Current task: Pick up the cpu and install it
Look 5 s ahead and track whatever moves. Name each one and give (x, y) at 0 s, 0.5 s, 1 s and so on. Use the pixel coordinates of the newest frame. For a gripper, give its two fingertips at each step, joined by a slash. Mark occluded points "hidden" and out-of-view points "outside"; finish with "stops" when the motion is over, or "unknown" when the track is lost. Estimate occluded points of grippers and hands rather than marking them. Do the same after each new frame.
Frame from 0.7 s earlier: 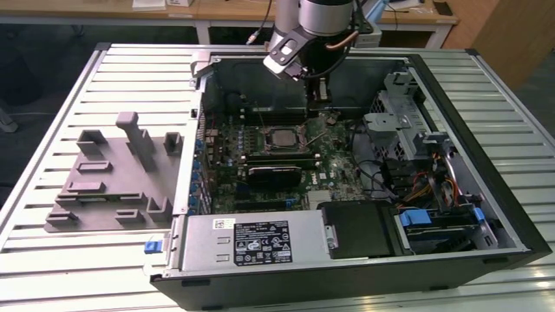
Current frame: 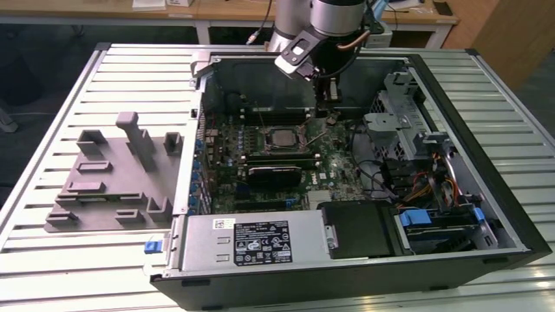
gripper: (320, 120)/(320, 120) (327, 120)/(326, 119) (333, 120)/(332, 120) (336, 122)/(335, 122) (336, 125)/(336, 125) (335, 128)/(335, 128) (335, 129)/(335, 128) (334, 129)/(334, 128) (331, 129)/(331, 129) (327, 129)/(327, 129) (323, 129)/(323, 129)

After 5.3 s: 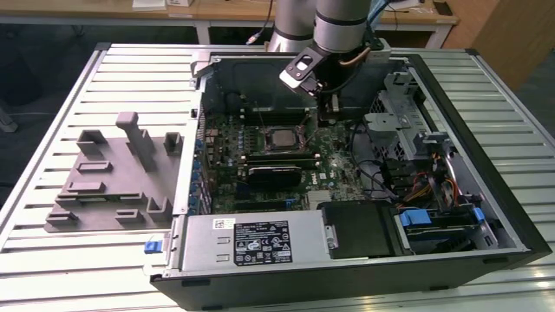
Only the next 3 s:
metal CPU socket lever: (311, 136) (309, 136) (307, 135) (304, 135) (302, 135) (299, 135) (297, 135)
gripper: (321, 129)/(321, 129) (316, 129)/(316, 129) (312, 129)/(312, 129) (308, 129)/(308, 129) (304, 129)/(304, 129) (300, 129)/(300, 129) (297, 130)/(297, 130)

